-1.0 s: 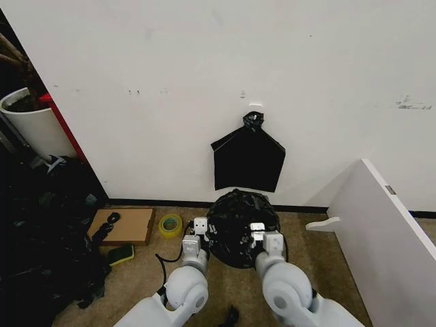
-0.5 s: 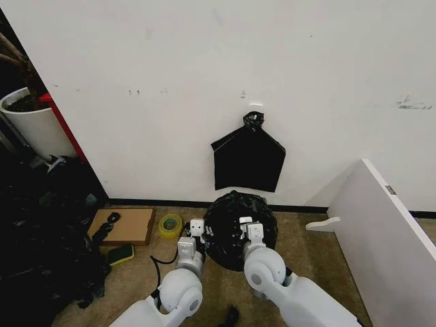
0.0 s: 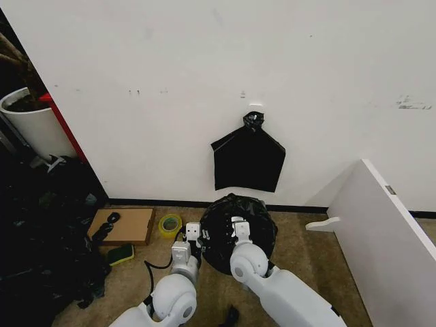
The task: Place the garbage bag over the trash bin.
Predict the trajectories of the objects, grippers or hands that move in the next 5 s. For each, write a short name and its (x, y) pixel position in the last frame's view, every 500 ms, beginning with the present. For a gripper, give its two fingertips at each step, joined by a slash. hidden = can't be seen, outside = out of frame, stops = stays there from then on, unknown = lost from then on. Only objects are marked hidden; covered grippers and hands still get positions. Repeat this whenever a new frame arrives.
black garbage bag: (238, 234) (238, 238) (236, 238) (235, 239) (236, 239) (235, 239) (235, 240) (238, 241) (234, 237) (223, 228) (217, 225)
light green trash bin: (238, 238) (237, 242) (236, 242) (235, 243) (235, 244) (235, 243) (234, 243) (237, 245) (234, 241) (223, 233) (217, 230)
robot's left gripper: (205, 221)/(205, 221) (204, 224)/(204, 224) (205, 225)/(205, 225) (200, 223)/(200, 223) (202, 225)/(202, 225) (201, 225)/(201, 225) (200, 225)/(200, 225) (205, 226)/(205, 226) (202, 223)/(202, 223) (192, 215)/(192, 215) (185, 212)/(185, 212)
robot's right gripper: (234, 227)/(234, 227) (231, 229)/(231, 229) (231, 230)/(231, 230) (230, 233)/(230, 233) (224, 233)/(224, 233) (226, 230)/(226, 230) (228, 228)/(228, 228) (223, 229)/(223, 229) (228, 230)/(228, 230) (233, 229)/(225, 230) (265, 199)/(246, 197)

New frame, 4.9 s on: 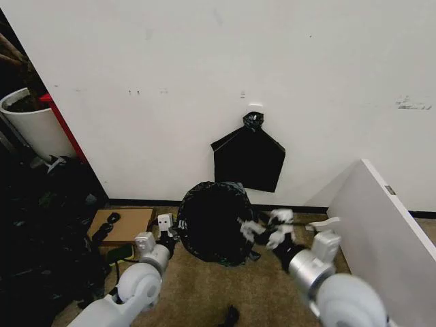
black garbage bag: (216, 223) (219, 232) (222, 239) (224, 240) (225, 240) (223, 240) (221, 240) (224, 242) (229, 245) stops
light green trash bin: (216, 228) (219, 236) (222, 242) (224, 243) (225, 244) (223, 244) (221, 244) (224, 246) (229, 247) stops
robot's left gripper: (185, 212)/(185, 212) (186, 218)/(186, 218) (190, 221)/(190, 221) (191, 221)/(191, 221) (192, 222)/(192, 222) (192, 224)/(192, 224) (190, 224)/(190, 224) (197, 233)/(197, 233) (200, 241)/(200, 241) (195, 242)/(201, 240) (182, 238)/(201, 233)
robot's right gripper: (261, 203)/(242, 202) (266, 201)/(249, 194) (255, 203)/(242, 198) (251, 200)/(248, 199) (250, 199)/(250, 199) (250, 201)/(250, 201) (259, 195)/(249, 192) (305, 189)/(282, 183) (312, 206)/(288, 199) (311, 210)/(286, 203) (308, 210)/(283, 203)

